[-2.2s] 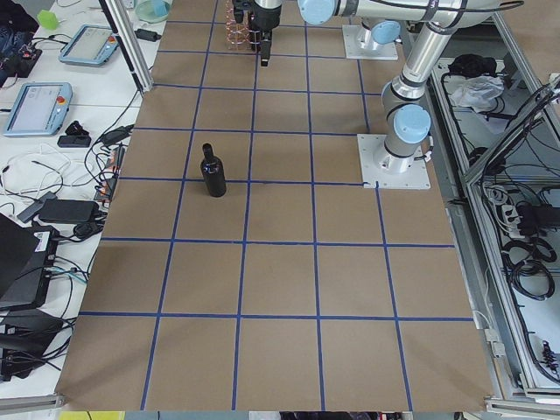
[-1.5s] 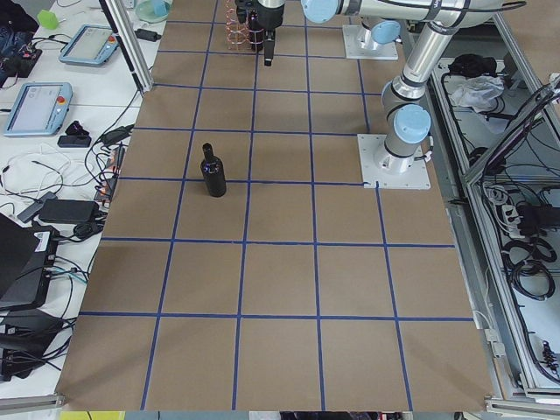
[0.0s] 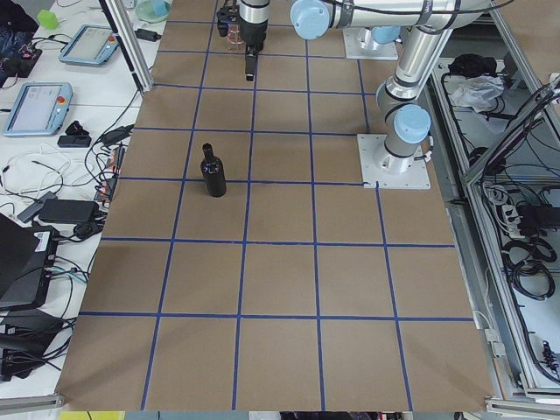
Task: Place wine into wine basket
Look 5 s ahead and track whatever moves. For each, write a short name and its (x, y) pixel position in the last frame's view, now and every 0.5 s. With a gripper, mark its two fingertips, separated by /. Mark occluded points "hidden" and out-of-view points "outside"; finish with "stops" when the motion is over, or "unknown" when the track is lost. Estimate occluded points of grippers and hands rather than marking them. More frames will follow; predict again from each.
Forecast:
dark wine bottle: (213, 173) (213, 173) (213, 173) (213, 173) (213, 173) (213, 173) (213, 173) (212, 169) (211, 162) (210, 155) (220, 138)
robot's left gripper: (246, 84)/(248, 64) (224, 116)/(229, 95) (205, 142)/(212, 120) (198, 155)/(206, 133) (199, 163)/(207, 141) (202, 167)/(208, 146) (206, 165)/(211, 150) (207, 164)/(212, 150) (208, 162)/(211, 154) (207, 153)/(209, 145) (213, 113)/(214, 106)

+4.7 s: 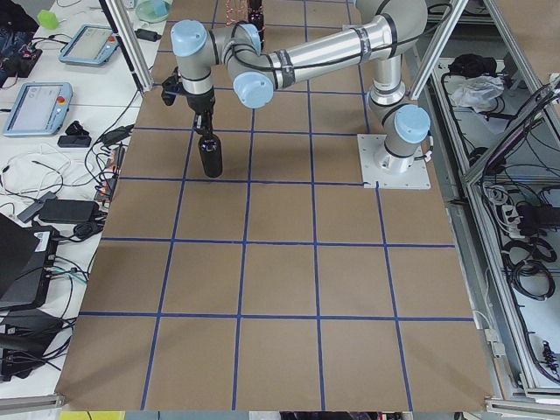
dark wine bottle: (210, 152) (228, 128) (247, 104) (265, 79) (273, 76) (278, 78) stops
robot's left gripper: (207, 139)/(209, 131) (221, 99)/(222, 92) (246, 74)/(247, 67) (265, 62)/(266, 57) (275, 61)/(276, 55) (278, 62)/(279, 57) (280, 62)/(282, 55) (270, 57)/(274, 41) (247, 55)/(250, 37) (235, 82)/(239, 64) (235, 103)/(238, 84)
robot's right gripper: outside outside outside outside outside outside outside outside outside outside (275, 6)/outside

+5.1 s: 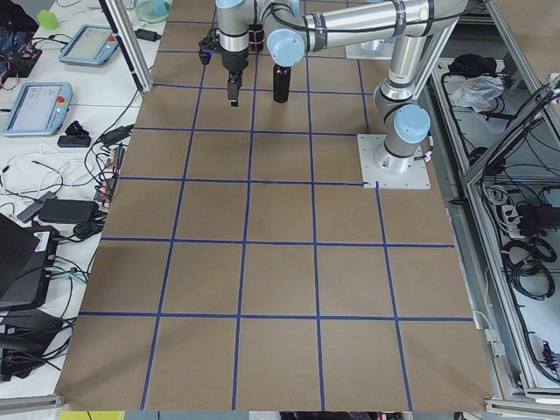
robot's left gripper: (235, 105)/(239, 87) (237, 109)/(240, 90) (239, 112)/(242, 93) (240, 113)/(243, 94) (240, 113)/(243, 94) (240, 113)/(243, 94) (240, 113)/(243, 94) (240, 110)/(243, 92) (244, 90)/(246, 72) (255, 79)/(257, 62) (258, 79)/(260, 61)
robot's right gripper: (274, 15)/(274, 3) (277, 45)/(279, 30) (282, 57)/(284, 43) (282, 62)/(283, 48) (283, 62)/(283, 52) (283, 61)/(284, 55) (283, 57)/(283, 53) (290, 15)/(290, 10) outside outside outside

